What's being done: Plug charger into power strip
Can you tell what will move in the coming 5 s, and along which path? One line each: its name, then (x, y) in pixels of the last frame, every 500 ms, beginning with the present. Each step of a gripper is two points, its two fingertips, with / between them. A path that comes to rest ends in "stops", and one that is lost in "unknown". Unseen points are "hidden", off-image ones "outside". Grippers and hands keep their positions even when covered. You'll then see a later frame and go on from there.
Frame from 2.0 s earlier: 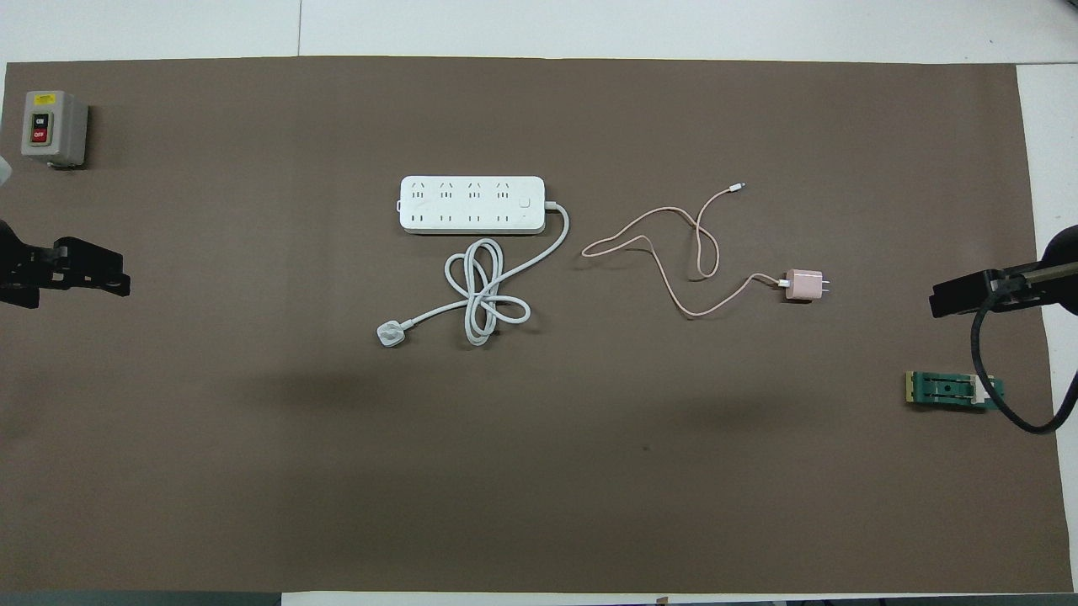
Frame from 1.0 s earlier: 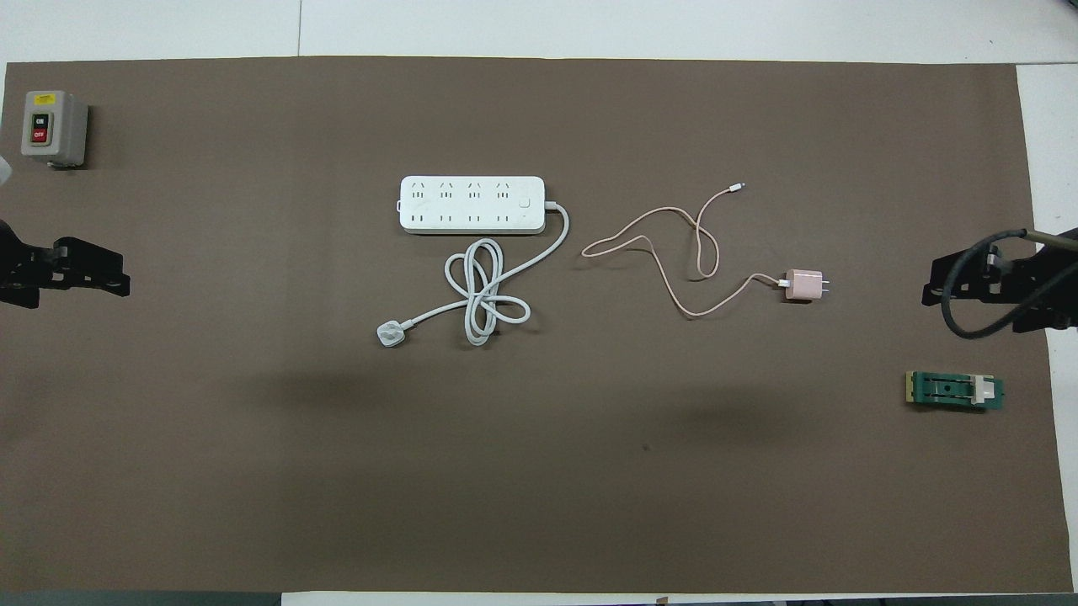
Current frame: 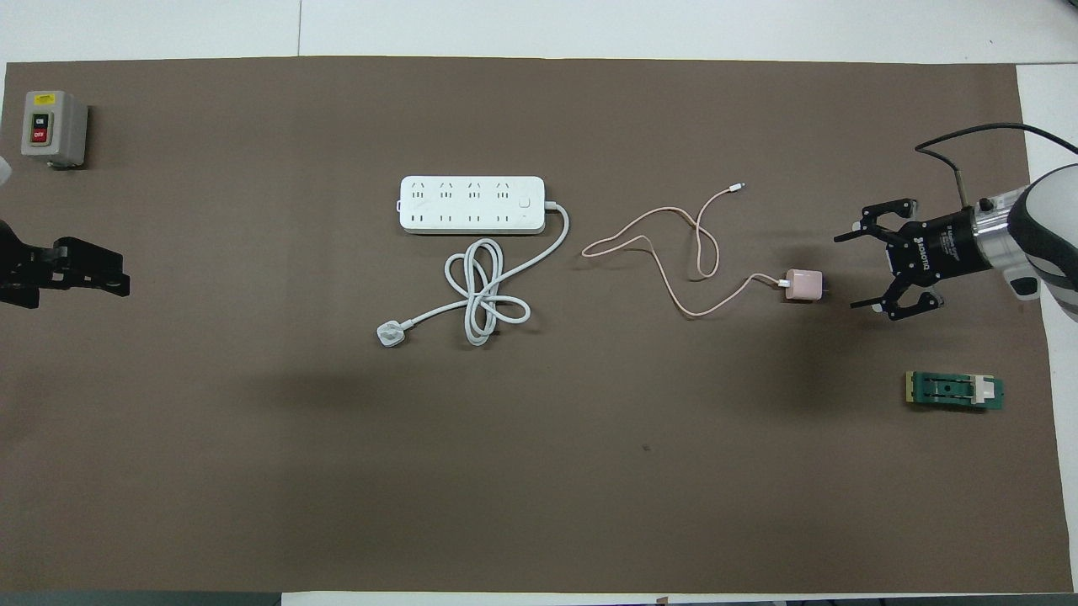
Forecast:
pink charger with cable: (803, 284) (803, 284) (803, 285) (794, 286) (687, 213) (525, 202) (423, 225) (428, 233) (431, 238) (433, 242) (445, 238)
robot's right gripper: (839, 300)/(825, 241) (823, 308)/(807, 251) (814, 312)/(799, 259) (797, 296)/(789, 269) (720, 230)/(713, 197) (559, 197)/(559, 160) (431, 247)/(430, 209) (435, 252)/(434, 216) (439, 256)/(438, 220) (442, 261)/(440, 226) (466, 249)/(464, 214)

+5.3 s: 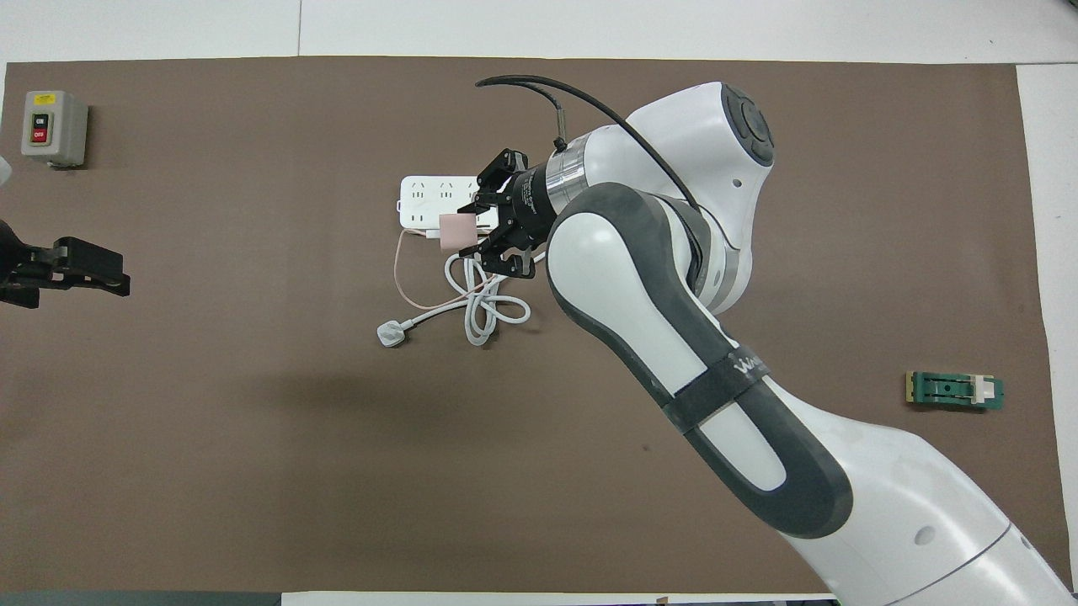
pink charger with cable: (458, 231) (459, 233) (463, 232) (462, 231) (461, 232) (460, 232) (460, 232) (460, 232) (460, 232) (460, 232) (434, 223)
robot's left gripper: (119, 285)/(33, 298) (120, 284)/(34, 296) (191, 252)/(133, 272) (281, 207)/(258, 230) (348, 172)/(350, 207) (399, 180)/(404, 215) (431, 202)/(432, 225) (448, 220)/(447, 239) (460, 222)/(459, 241) stops

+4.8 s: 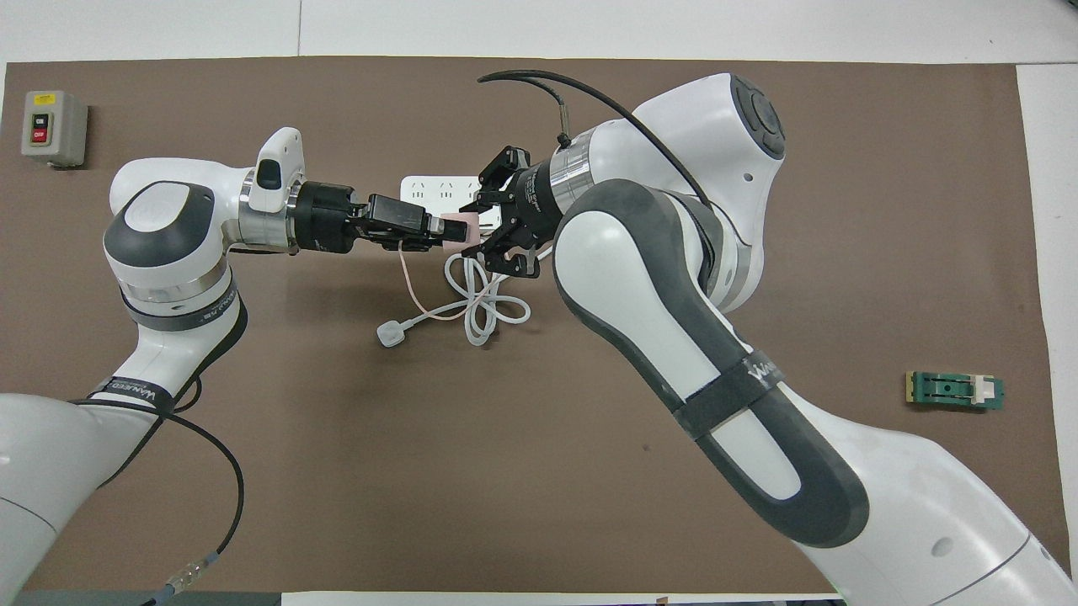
pink charger with cable: (460, 231) (384, 210) (344, 194) (364, 195) (369, 179) (376, 164) (384, 177) hidden hidden hidden hidden
robot's left gripper: (462, 229)/(463, 235) (398, 213)/(396, 220) (344, 196)/(337, 198) (362, 201)/(350, 197) (365, 180)/(352, 169) (377, 173)/(367, 157) (381, 184)/(374, 166) (398, 199)/(392, 181) (402, 218)/(396, 201) (404, 227)/(398, 210) (406, 227)/(401, 210)
robot's right gripper: (469, 250)/(466, 213) (472, 257)/(469, 197) (534, 223)/(535, 149) (638, 212)/(629, 133) (772, 232)/(726, 167) (881, 226)/(805, 202) (956, 227)/(871, 226) (987, 274)/(898, 277) (1009, 288)/(919, 295) (1017, 297)/(924, 299) (1025, 300)/(930, 301)

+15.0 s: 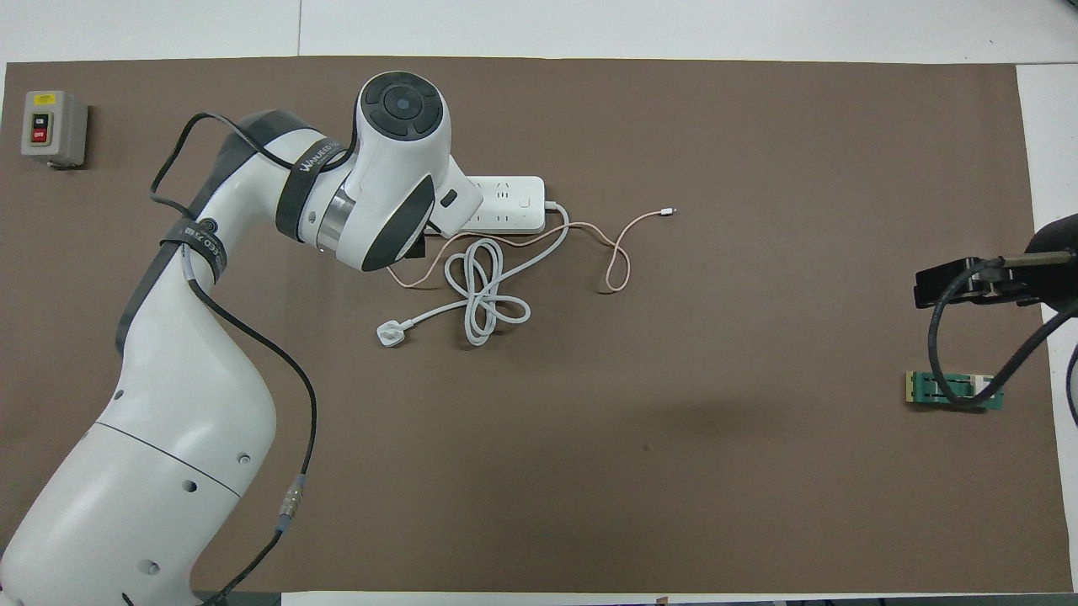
robot's left gripper: (414, 240)/(409, 182) (419, 237)/(409, 180) (419, 237)/(409, 180) (419, 237)/(409, 180) (428, 229)/(409, 174) (294, 195)/(279, 125) (297, 212)/(269, 145) (173, 210)/(92, 188) (62, 260)/outside (62, 257)/outside (71, 245)/outside

